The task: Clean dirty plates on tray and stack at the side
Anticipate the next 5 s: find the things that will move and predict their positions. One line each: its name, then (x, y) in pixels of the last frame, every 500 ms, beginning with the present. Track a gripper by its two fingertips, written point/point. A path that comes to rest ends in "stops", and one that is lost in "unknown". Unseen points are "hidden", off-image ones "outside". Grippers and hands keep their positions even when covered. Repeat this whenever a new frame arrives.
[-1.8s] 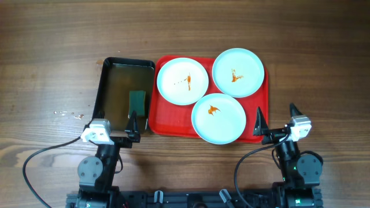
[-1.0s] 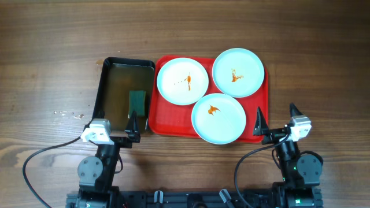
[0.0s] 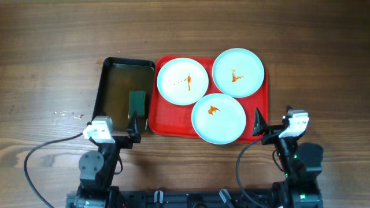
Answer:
green and yellow sponge: (137, 103) (137, 103) (137, 103) (137, 103) (137, 103) (137, 103) (137, 101) (136, 90) (135, 85) (134, 83) (134, 81)
robot's left gripper: (105, 111)/(134, 112) (106, 93)/(136, 91) (118, 89)/(146, 88) (129, 104)/(146, 102) (134, 105)/(141, 104) (138, 103)/(138, 103) (139, 102)/(139, 102) (134, 90)/(135, 90) (131, 77)/(131, 77) (131, 79)/(132, 79) (131, 82)/(131, 82)
robot's right gripper: (256, 109)/(286, 106) (246, 105)/(272, 105) (240, 108)/(258, 111) (238, 115)/(255, 119) (238, 114)/(255, 119) (239, 115)/(254, 119) (239, 114)/(253, 118) (240, 113)/(252, 117) (240, 112)/(252, 116) (240, 117)/(246, 119) (240, 120)/(240, 120)

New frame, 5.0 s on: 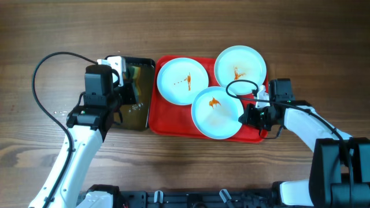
green and yellow sponge: (134, 81) (134, 81) (173, 79) (203, 105) (205, 116) (198, 112) (201, 114) (197, 117) (193, 117) (191, 99) (159, 100)
light blue plate: (217, 113) (217, 121) (216, 124) (214, 127) (208, 126) (202, 125) (201, 126) (205, 125) (210, 125) (214, 122) (215, 122)
robot's left gripper: (131, 82)/(131, 82) (131, 82)/(131, 82) (175, 80)/(175, 80) (224, 110)/(224, 110) (206, 115)/(206, 115) (196, 106)/(196, 106) (202, 117)/(202, 117) (200, 118)/(200, 118) (192, 119)/(192, 119) (189, 100)/(189, 100) (136, 95)/(136, 95)
robot's right gripper: (240, 120)/(240, 120) (241, 126)/(241, 126) (240, 127)/(240, 127) (240, 127)/(240, 127) (239, 126)/(239, 126) (237, 123)/(242, 124) (228, 120)/(236, 122) (228, 127)/(228, 127) (235, 127)/(236, 127) (240, 126)/(240, 126) (241, 125)/(241, 126)

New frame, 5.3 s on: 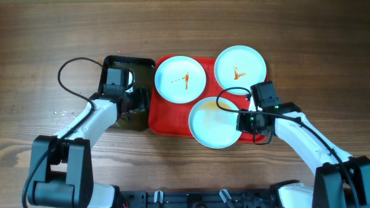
light blue plate: (215, 122) (215, 122) (215, 122) (215, 122) (215, 119) (216, 106) (224, 96) (233, 86) (250, 77) (292, 88) (307, 94)
robot's left gripper: (126, 100)/(147, 97) (125, 95)/(149, 92) (129, 92)/(146, 90) (141, 98)/(141, 98) (128, 108)/(148, 106) stops
robot's right gripper: (241, 125)/(241, 126) (241, 125)/(241, 126) (241, 126)/(241, 126) (241, 126)/(241, 126) (237, 125)/(237, 125) (245, 98)/(245, 98) (254, 80)/(255, 80) (263, 65)/(263, 65) (273, 75)/(273, 75) (334, 105)/(334, 105) (298, 80)/(305, 89)

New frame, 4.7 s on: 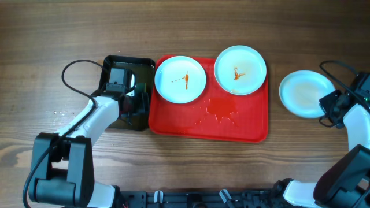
green and yellow sponge: (139, 98) (139, 98) (139, 98) (139, 97) (139, 96) (138, 91) (138, 82) (143, 79) (207, 87) (234, 98) (229, 104)
light blue plate: (240, 70) (240, 70) (234, 80) (227, 97) (227, 104) stops
robot's left gripper: (127, 108)/(148, 105) (127, 108)/(148, 105) (127, 108)/(148, 105) (127, 101)/(149, 98) (134, 95)/(148, 94) (140, 90)/(140, 89) (138, 81)/(138, 81) (140, 78)/(140, 78) (210, 84)/(210, 84) (238, 101)/(239, 101) (237, 108)/(237, 108)
robot's right gripper: (328, 107)/(331, 111) (263, 81)/(273, 89) (248, 93)/(250, 94) (249, 117)/(249, 117) stops

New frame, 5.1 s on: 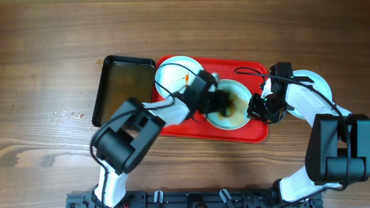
green and yellow sponge: (227, 105) (209, 90) (135, 84) (135, 97) stops
light blue plate: (227, 105) (227, 105) (226, 105) (225, 105) (224, 105) (224, 106) (231, 96) (234, 82) (212, 59) (213, 51) (246, 55)
robot's left gripper: (229, 103)/(229, 103) (210, 88)/(210, 88) (133, 83)/(133, 83) (125, 93)/(143, 92) (134, 89)/(137, 89) (137, 103)/(137, 103) (126, 100)/(146, 99) stops
robot's right gripper: (249, 117)/(249, 117) (248, 115)/(250, 116) (247, 104)/(250, 105) (247, 105)/(249, 106) (247, 107)/(249, 108) (247, 108)/(249, 109) (247, 109)/(248, 109) (269, 90)/(269, 90) (238, 53)/(238, 53) (233, 44)/(233, 44) (241, 44)/(241, 44)

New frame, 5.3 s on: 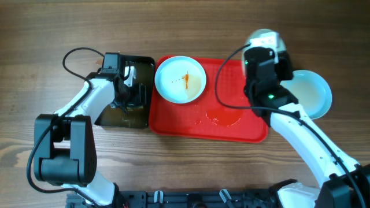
green and yellow sponge: (136, 96) (136, 96) (136, 96) (136, 96) (136, 96) (136, 96) (136, 96) (135, 98) (135, 99) (134, 86) (130, 56)
light blue plate: (265, 57) (294, 84) (306, 95) stops
light blue plate: (180, 80) (180, 80) (180, 80) (180, 80) (181, 81) (187, 91) (199, 99) stops
robot's left gripper: (127, 100)/(146, 99) (127, 100)/(146, 99) (127, 100)/(146, 99) (127, 100)/(146, 99) (127, 100)/(146, 99) (127, 101)/(146, 99) (125, 100)/(148, 98) (133, 98)/(140, 97) (137, 100)/(137, 100) (134, 84)/(134, 84) (130, 54)/(130, 54)
robot's right gripper: (287, 54)/(287, 54) (324, 91)/(326, 92) (309, 87)/(314, 92) (235, 81)/(248, 85) (201, 78)/(213, 81) (209, 95)/(209, 95) (224, 105)/(224, 105) stops

